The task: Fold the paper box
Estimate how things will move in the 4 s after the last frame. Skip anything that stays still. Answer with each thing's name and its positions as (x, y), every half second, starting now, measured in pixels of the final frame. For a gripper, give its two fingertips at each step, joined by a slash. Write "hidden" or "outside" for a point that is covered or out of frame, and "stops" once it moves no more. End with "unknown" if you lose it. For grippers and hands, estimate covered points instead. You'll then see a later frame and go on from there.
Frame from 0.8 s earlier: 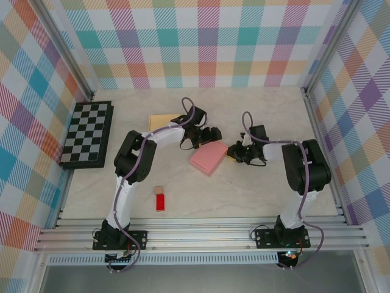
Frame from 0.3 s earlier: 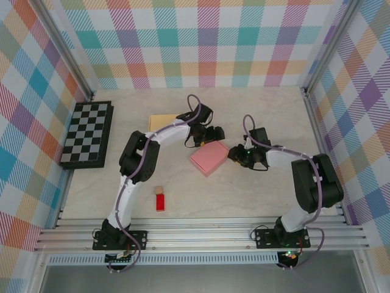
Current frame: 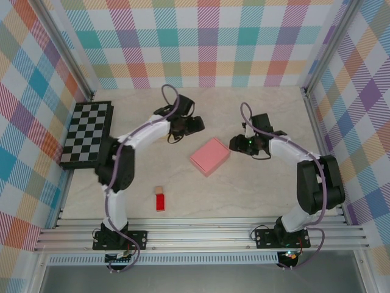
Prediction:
pink paper box: (210, 157) (210, 157) (216, 153) (218, 134) (219, 128) stops
robot's left gripper: (185, 134)/(201, 129) (191, 167)/(207, 159) (197, 158)/(209, 151) (203, 130)/(215, 124) (200, 123)/(213, 117) (158, 117)/(175, 113) (112, 159)/(134, 153) (122, 147)/(143, 145) (124, 146)/(144, 144)
robot's right gripper: (230, 147)/(238, 149) (224, 145)/(231, 144) (223, 147)/(229, 146) (229, 132)/(234, 133) (229, 124)/(237, 126) (252, 119)/(267, 121) (268, 152)/(289, 157) (257, 148)/(277, 148) (257, 140)/(277, 140)

